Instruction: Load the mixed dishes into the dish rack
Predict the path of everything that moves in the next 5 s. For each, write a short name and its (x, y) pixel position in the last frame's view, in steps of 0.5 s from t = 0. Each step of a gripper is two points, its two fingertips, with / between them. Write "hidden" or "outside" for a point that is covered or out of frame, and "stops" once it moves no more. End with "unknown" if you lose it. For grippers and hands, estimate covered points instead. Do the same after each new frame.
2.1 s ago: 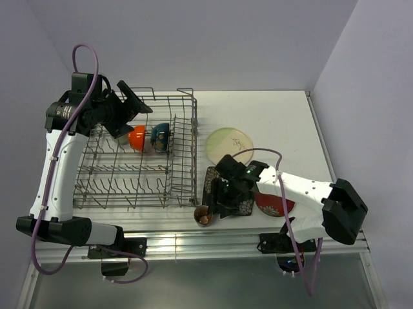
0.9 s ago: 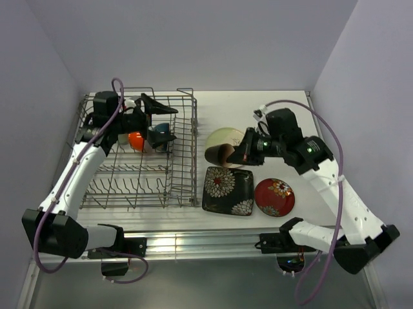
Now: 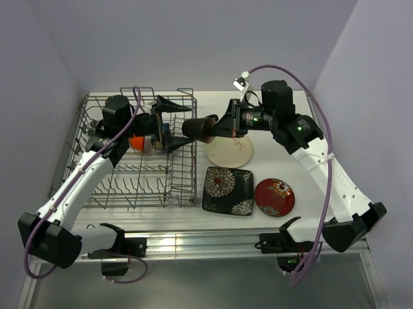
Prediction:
dark brown mug: (199, 129) (196, 129) (196, 125) (196, 124) (185, 112) (141, 114) (107, 131) (106, 138) (109, 136) (113, 142) (116, 144)
robot's left gripper: (193, 139)/(191, 110) (196, 134)/(194, 109) (197, 131)/(195, 109) (197, 129)/(195, 111) (196, 127)/(193, 110) (112, 104)/(113, 88) (97, 145)/(106, 132) (95, 139)/(105, 128) (99, 136)/(109, 126) (105, 143)/(116, 134) (107, 154)/(123, 142)
robot's right gripper: (209, 132)/(209, 132) (206, 131)/(206, 131) (204, 127)/(204, 127) (207, 125)/(207, 125) (205, 126)/(216, 125) (226, 129)/(242, 130) (221, 137)/(237, 138) (221, 138)/(237, 139) (222, 139)/(238, 140) (223, 141)/(240, 143) (224, 144)/(242, 150)

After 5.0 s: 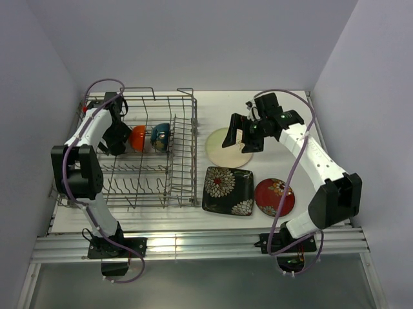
black square floral plate: (228, 191) (228, 191) (228, 191) (227, 191) (225, 189) (228, 185) (234, 184) (233, 181) (234, 178) (231, 177) (233, 175)
robot's left gripper: (107, 154)/(123, 142) (103, 140)/(119, 121) (142, 126)/(155, 108) (156, 122)/(166, 104) (178, 116)/(186, 98) (199, 125)/(209, 110) (217, 154)/(230, 141) (217, 176)/(233, 165) (217, 214)/(232, 201) (221, 213)/(233, 202) (224, 212)/(236, 204)
robot's right gripper: (224, 146)/(242, 151) (240, 146)/(257, 154) (242, 174)/(260, 181) (244, 179)/(255, 182) (247, 180)/(247, 180) (252, 175)/(252, 175) (261, 179)/(261, 179) (261, 178)/(261, 178) (258, 182)/(258, 182) stops

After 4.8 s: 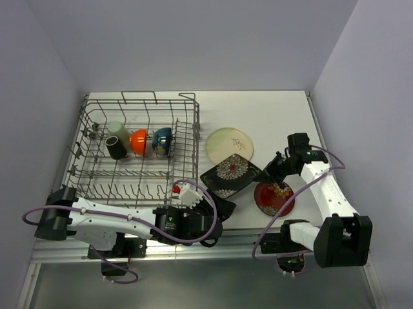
black square floral plate: (231, 176) (235, 172) (236, 172) (236, 169) (235, 172) (232, 177) (227, 178) (224, 178) (223, 178) (216, 177) (219, 175)
robot's left gripper: (222, 213)/(234, 205) (222, 216)/(237, 204) (217, 213)/(234, 198) (209, 177)/(226, 164) (233, 149)/(254, 145) (230, 148)/(249, 146) (226, 141)/(242, 137) (219, 135)/(234, 131) (216, 136)/(231, 131) (212, 134)/(226, 129) (207, 133)/(220, 128)
robot's right gripper: (255, 179)/(255, 179) (257, 176)/(257, 176) (258, 175)/(258, 175) (257, 170)/(257, 170) (257, 172)/(257, 172) (257, 178)/(257, 178) (253, 180)/(253, 180) (249, 178)/(249, 178) (239, 176)/(250, 185) (233, 176)/(237, 180) (237, 173)/(237, 173)

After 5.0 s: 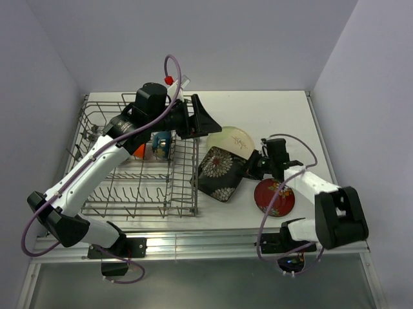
black square floral plate: (219, 174) (238, 158) (237, 148) (224, 145) (216, 137) (170, 111) (146, 130) (133, 157) (140, 164) (144, 170) (146, 174)
robot's left gripper: (207, 133)/(220, 128) (211, 125)/(225, 120) (199, 121)/(212, 119) (197, 142)/(203, 146) (201, 141)/(201, 141) (157, 120)/(159, 120) (119, 148)/(122, 147) (119, 166)/(122, 165) (131, 171)/(134, 170) (132, 170)/(134, 170) (138, 175)/(140, 175)
robot's right gripper: (237, 173)/(237, 173) (259, 166)/(260, 166) (263, 140)/(264, 141) (248, 147)/(249, 148) (241, 134)/(241, 134) (238, 116)/(248, 124) (237, 125)/(250, 136) (237, 135)/(251, 145) (238, 136)/(252, 146) (238, 137)/(253, 147) (236, 146)/(252, 157)

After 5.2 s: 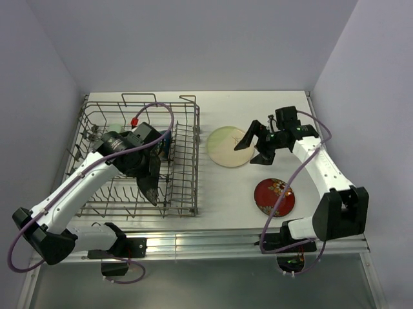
red round floral plate: (274, 198) (274, 198) (274, 198) (271, 197) (253, 193) (247, 191) (247, 191) (246, 190) (242, 179) (240, 155) (231, 142)
robot's left gripper: (139, 175)/(142, 175) (144, 182)/(157, 183) (143, 170)/(169, 170) (146, 143)/(174, 139) (151, 139)/(178, 136) (153, 139)/(179, 139) (163, 138)/(189, 141) (168, 140)/(192, 145) (175, 138)/(199, 143) (196, 133)/(212, 129) (205, 139)/(218, 134)
robot's right gripper: (236, 149)/(251, 161) (248, 154)/(260, 169) (259, 162)/(275, 176) (261, 194)/(271, 201) (238, 195)/(246, 199) (234, 180)/(245, 185) (254, 201)/(264, 209) (251, 200)/(257, 207) (256, 191)/(256, 191) (259, 160)/(259, 160) (250, 155)/(250, 155)

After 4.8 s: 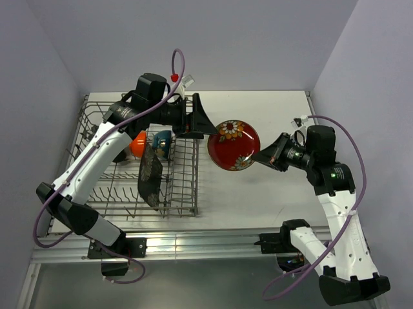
black square floral plate: (150, 176) (150, 176) (150, 176) (150, 176) (150, 176) (150, 176) (150, 176) (154, 176) (161, 177) (164, 178) (164, 178)
red round floral plate: (234, 145) (227, 138) (212, 132) (153, 146) (118, 159) (127, 170) (131, 174) (135, 180) (137, 183) stops
robot's left gripper: (203, 137)/(217, 132) (214, 138)/(217, 136) (201, 124)/(203, 123) (105, 132)/(109, 131) (108, 169)/(111, 168) (117, 175)/(120, 174) (123, 175)/(127, 175) (129, 181)/(138, 180) (125, 158)/(146, 152) (131, 145)/(153, 138) (150, 135)/(170, 128)
robot's right gripper: (253, 156)/(253, 156) (246, 149)/(246, 149) (238, 128)/(246, 137) (237, 128)/(247, 138) (231, 132)/(241, 142) (231, 134)/(241, 144) (232, 137)/(243, 147) (235, 140)/(247, 152) (242, 145)/(253, 157) (246, 153)/(255, 163) (247, 154)/(248, 155)

